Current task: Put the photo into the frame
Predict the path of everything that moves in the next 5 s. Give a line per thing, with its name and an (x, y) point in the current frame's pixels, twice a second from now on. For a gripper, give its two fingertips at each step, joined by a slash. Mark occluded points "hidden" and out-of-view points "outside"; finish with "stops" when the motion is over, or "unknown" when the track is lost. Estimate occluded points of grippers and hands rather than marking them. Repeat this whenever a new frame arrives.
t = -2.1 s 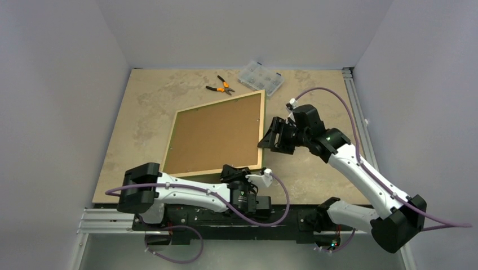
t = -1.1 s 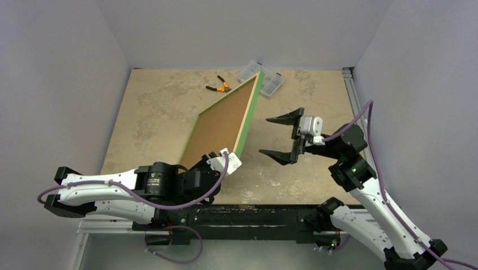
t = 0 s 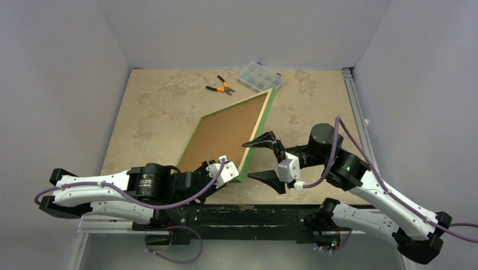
green picture frame with photo: (223, 137) (223, 138) (222, 141) (218, 138) (212, 122) (218, 122) (214, 129) (220, 135) (225, 141) stops
robot's left gripper: (216, 177)/(219, 183) (217, 177)/(220, 183) (211, 172)/(215, 178) (210, 157)/(224, 176) (193, 142)/(209, 160) (200, 151)/(220, 165) (204, 163)/(227, 169) (202, 173)/(225, 173) (192, 177)/(213, 172) (189, 179)/(207, 170) (200, 173)/(211, 168)
robot's right gripper: (247, 174)/(242, 147) (241, 175)/(235, 156) (236, 169)/(236, 167) (237, 166)/(237, 162) (238, 145)/(240, 140) (250, 135)/(252, 132) (255, 149)/(256, 149) (260, 155)/(264, 156) (268, 162)/(280, 166) (273, 155)/(291, 159) (262, 151)/(277, 152)

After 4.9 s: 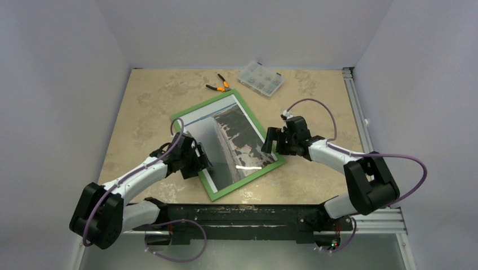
green picture frame with photo: (225, 141) (230, 146) (235, 151) (237, 151) (239, 151) (237, 154) (244, 158) (246, 159) (247, 160) (257, 163) (260, 160)
robot's left gripper: (199, 174)/(212, 167) (202, 177)/(205, 176) (202, 178)/(208, 176) (205, 175)/(212, 173) (202, 169)/(211, 167) (197, 154)/(208, 154) (207, 149)/(225, 149) (198, 173)/(214, 169) (197, 186)/(206, 182) (206, 171)/(209, 170) (209, 151)/(212, 150)
robot's right gripper: (262, 150)/(278, 151) (267, 159)/(279, 160) (272, 167)/(288, 169) (268, 169)/(283, 170) (265, 183)/(278, 183) (249, 207)/(259, 203) (241, 221)/(253, 214) (247, 171)/(263, 167) (258, 162)/(275, 161) (264, 156)/(281, 156) (266, 153)/(282, 154)

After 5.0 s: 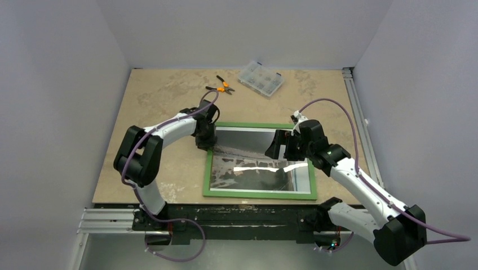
robot's left gripper: (209, 150)/(212, 150) (210, 146)/(213, 145) (202, 150)/(212, 147) (182, 133)/(202, 127) (150, 145)/(173, 139) (147, 137)/(168, 132) (150, 129)/(171, 126) (155, 126)/(176, 125) stops
robot's right gripper: (266, 153)/(283, 154) (267, 152)/(283, 154) (267, 151)/(284, 152) (270, 143)/(288, 144) (305, 141)/(326, 145) (311, 137)/(332, 141) (310, 126)/(330, 130) (306, 123)/(326, 125) stops

